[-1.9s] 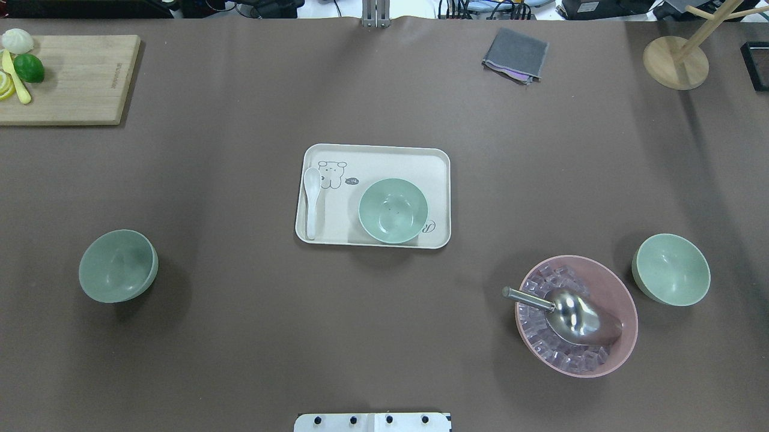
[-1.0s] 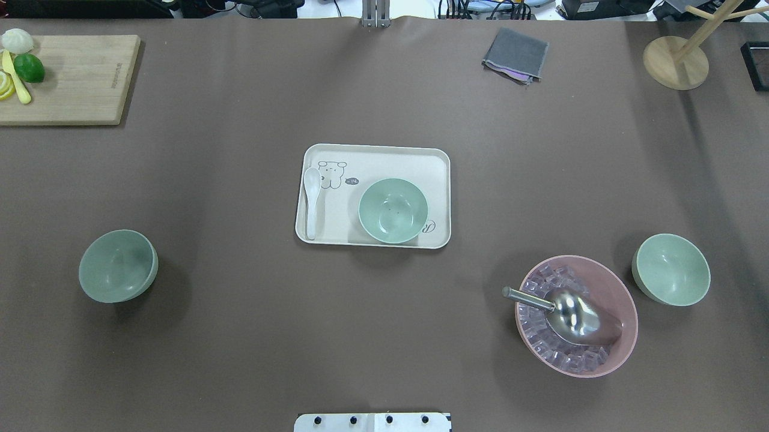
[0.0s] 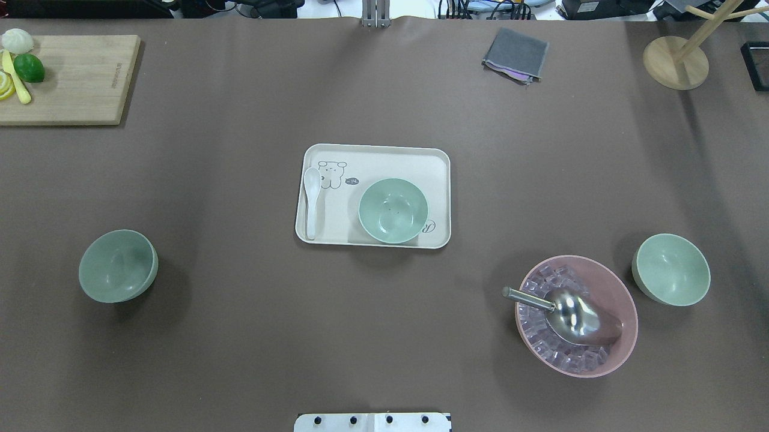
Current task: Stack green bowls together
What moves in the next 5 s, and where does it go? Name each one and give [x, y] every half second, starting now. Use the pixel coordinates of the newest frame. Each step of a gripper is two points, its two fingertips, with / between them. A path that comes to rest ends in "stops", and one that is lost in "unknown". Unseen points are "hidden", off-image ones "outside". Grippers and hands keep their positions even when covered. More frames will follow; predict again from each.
robot's left gripper: outside outside outside outside outside outside outside outside outside outside/[22, 159] [36, 209]/[72, 207]

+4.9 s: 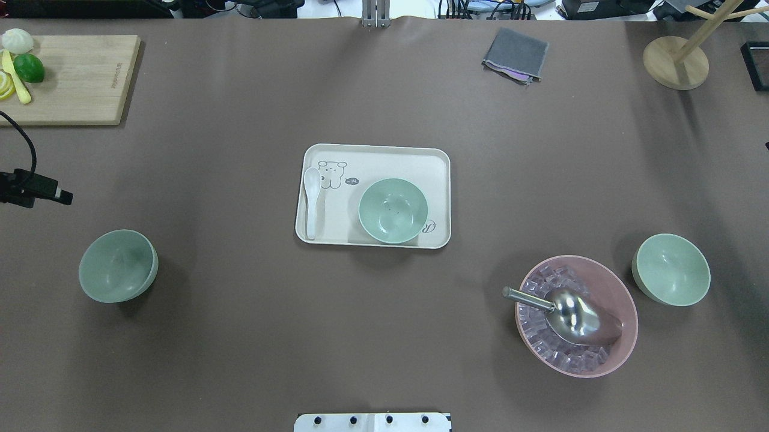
green bowl: [118, 265] [118, 265] [118, 265] [118, 265] [120, 262] [126, 254] [131, 260] [144, 244] [192, 205] [226, 182] [240, 178]
robot's left gripper: [32, 203]/[68, 200] [55, 245]/[89, 247] [69, 251]/[92, 253] [76, 250]/[94, 251] [81, 248]/[98, 249] [93, 251]/[96, 252] [99, 261]/[100, 261] [116, 242]/[117, 242] [167, 206]/[169, 205] [194, 189]/[196, 188] [207, 188]/[208, 187]
robot's right gripper: outside [763, 156]/outside [762, 156]/outside [762, 157]/outside [762, 157]/outside [762, 157]/outside [761, 156]/outside [734, 171]/[768, 165] [685, 213]/[716, 207] [682, 251]/[710, 244] [689, 261]/[709, 255]

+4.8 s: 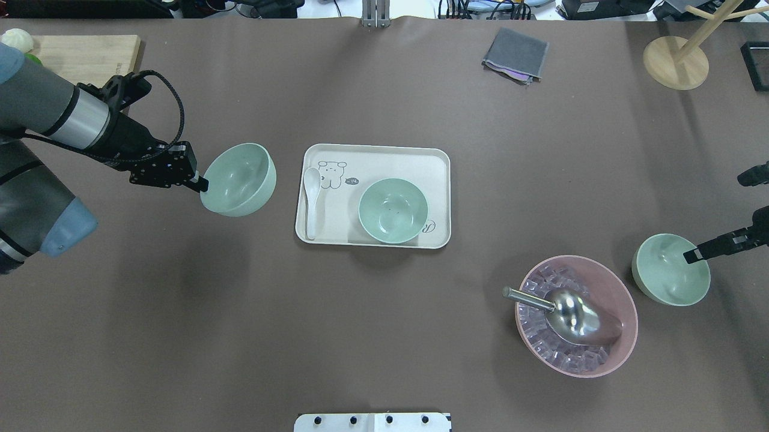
green bowl: [238, 179] [244, 177] [255, 175] [326, 179] [374, 188] [384, 195] [394, 202] [396, 206] stops
green bowl: [670, 269] [676, 269] [682, 267] [689, 241] [680, 215] [672, 193] [665, 170] [662, 163] [661, 161] [603, 151] [526, 143]
robot's left gripper: [205, 188]/[206, 187] [208, 187]/[209, 187] [217, 183]/[218, 182] [294, 188]/[296, 188] [342, 200]/[343, 199] [356, 213]/[357, 212] [362, 213]/[363, 213] [362, 205]/[364, 205] [349, 208]/[374, 199] [319, 187]/[360, 170] [272, 166]/[311, 145]
robot's right gripper: [686, 258]/[712, 251] [696, 263]/[703, 261] [704, 261]/[706, 261] [712, 237]/[714, 237] [703, 211]/[704, 211] [694, 180]/[695, 180] [686, 166]/[687, 167] [686, 166]/[687, 166] [685, 164]/[686, 165] [656, 149]/[657, 150] [543, 152]/[544, 152]

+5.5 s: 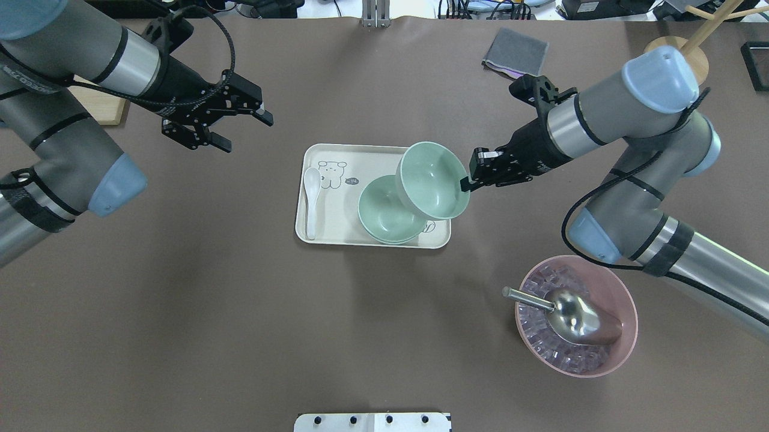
green bowl: [433, 181] [418, 188] [402, 196] [395, 200] stops
robot's left gripper: [234, 147]/[272, 123] [214, 144]/[252, 119] [213, 144]/[250, 119] [212, 144]/[250, 119] [211, 146]/[248, 121] [171, 109]/[207, 83] [54, 78]/[95, 66] outside/[18, 105] outside outside outside
robot's right gripper: [464, 185]/[466, 186] [429, 196]/[430, 196] [427, 201]/[428, 202] [426, 203]/[430, 204] [418, 189]/[448, 196] [450, 141]/[491, 152] [548, 116]/[591, 116] [644, 117]/[689, 113] [709, 131]/[754, 127] [746, 133]/outside outside

